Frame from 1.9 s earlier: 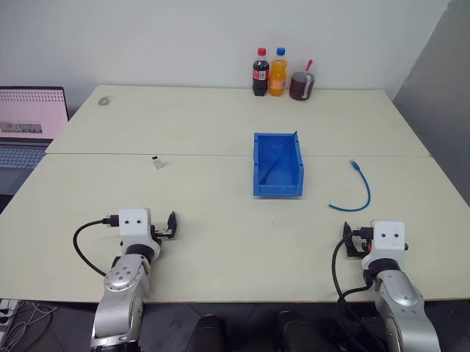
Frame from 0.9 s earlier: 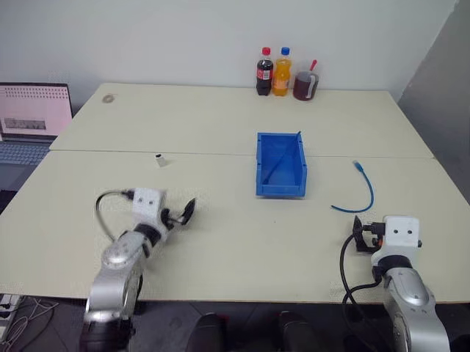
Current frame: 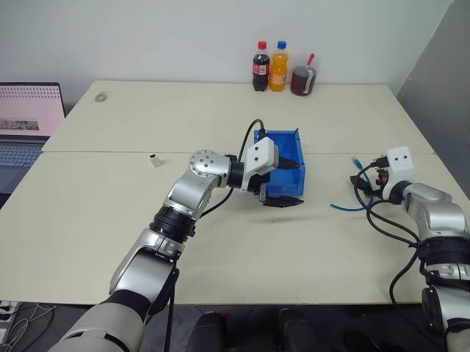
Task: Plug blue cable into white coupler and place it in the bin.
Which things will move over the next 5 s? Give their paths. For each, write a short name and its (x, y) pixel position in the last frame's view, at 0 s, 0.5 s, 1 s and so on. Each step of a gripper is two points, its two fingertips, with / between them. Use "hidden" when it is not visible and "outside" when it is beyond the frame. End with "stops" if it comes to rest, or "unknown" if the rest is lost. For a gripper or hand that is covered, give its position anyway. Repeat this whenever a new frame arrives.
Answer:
blue network cable: (366, 193) (366, 193) (365, 196) (351, 217) (300, 234) (272, 240) (269, 242) (268, 241) (272, 244) (300, 223) (334, 197)
left gripper: (301, 166)/(304, 202) (294, 164)/(299, 198) (292, 169)/(296, 204) (253, 180)/(259, 214) (197, 233)/(215, 261) (175, 244)/(199, 268) (197, 202)/(211, 231) (219, 210)/(216, 241) (221, 227)/(220, 238) (238, 229)/(238, 235) (259, 228)/(259, 233)
right gripper: (351, 177)/(379, 167) (352, 179)/(369, 173) (356, 179)/(363, 175) (329, 195)/(332, 191) (269, 216)/(270, 212) (245, 232)/(247, 217) (269, 240)/(275, 213) (286, 240)/(300, 216) (289, 236)/(305, 212) (280, 234)/(295, 215) (268, 233)/(281, 220)

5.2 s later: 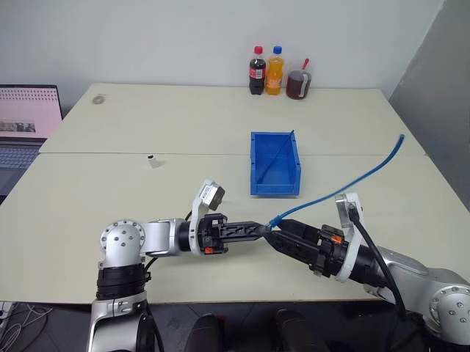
blue network cable: (348, 186) (351, 184) (348, 176) (347, 174) (345, 166) (344, 151) (347, 137) (349, 135) (352, 132) (353, 135) (353, 136)
left gripper: (267, 227)/(268, 232) (272, 233)/(272, 237) (276, 232)/(276, 236) (276, 232)/(276, 235) (260, 221)/(264, 225) (223, 199)/(236, 206) (178, 176)/(203, 183) (163, 168)/(192, 170) (147, 161)/(180, 158) (145, 158)/(168, 154) (151, 154)/(160, 152)
right gripper: (263, 233)/(276, 221) (263, 222)/(271, 217) (267, 218)/(270, 216) (270, 222)/(274, 221) (274, 217)/(277, 216) (277, 205)/(281, 203) (283, 191)/(286, 188) (286, 189)/(289, 186) (288, 188)/(291, 185) (290, 190)/(293, 187) (292, 191)/(295, 188)

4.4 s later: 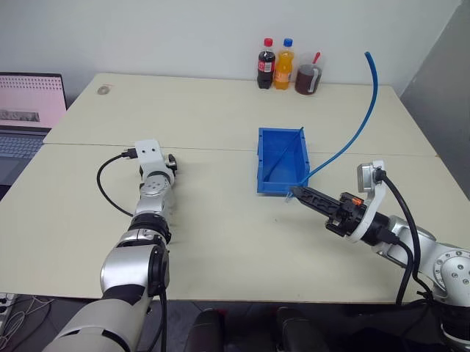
blue network cable: (353, 134) (353, 136) (348, 131) (281, 159) (260, 178) (254, 191) (251, 205) (247, 243) (241, 256) (241, 252) (254, 233)
white coupler: hidden hidden (222, 195) (263, 230) (273, 238) (271, 238) (270, 238) (268, 240) (265, 241) stops
left gripper: (143, 159)/(170, 154) (150, 155)/(162, 152) (207, 185)/(211, 190) (260, 225)/(263, 236) (270, 233)/(274, 244) (268, 232)/(272, 244) (267, 232)/(271, 244) (266, 233)/(269, 245) (262, 234)/(265, 246) stops
right gripper: (290, 190)/(293, 187) (292, 191)/(295, 188) (294, 197)/(297, 194) (275, 221)/(279, 215) (269, 224)/(273, 218) (268, 228)/(271, 221) (267, 231)/(270, 223) (266, 235)/(269, 227) (262, 237)/(265, 229) stops

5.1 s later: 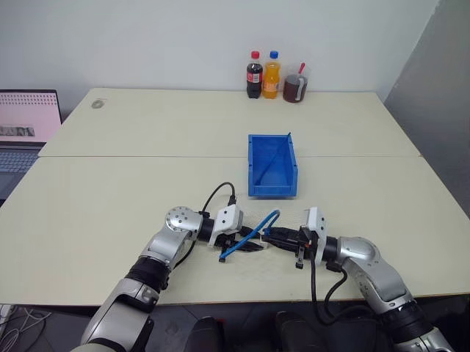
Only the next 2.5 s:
blue network cable: (257, 229) (233, 256) (251, 242) (261, 207) (289, 118) (273, 137)
white coupler: (264, 242) (261, 243) (260, 246) (264, 237) (279, 175) (287, 176)
left gripper: (261, 235)/(264, 248) (258, 236)/(262, 248) (257, 239)/(261, 251) (245, 223)/(247, 245) (228, 188)/(246, 209) (215, 176)/(241, 190)
right gripper: (261, 238)/(264, 230) (257, 239)/(259, 232) (258, 242)/(260, 235) (263, 229)/(266, 223) (279, 160)/(283, 157) (290, 140)/(311, 137)

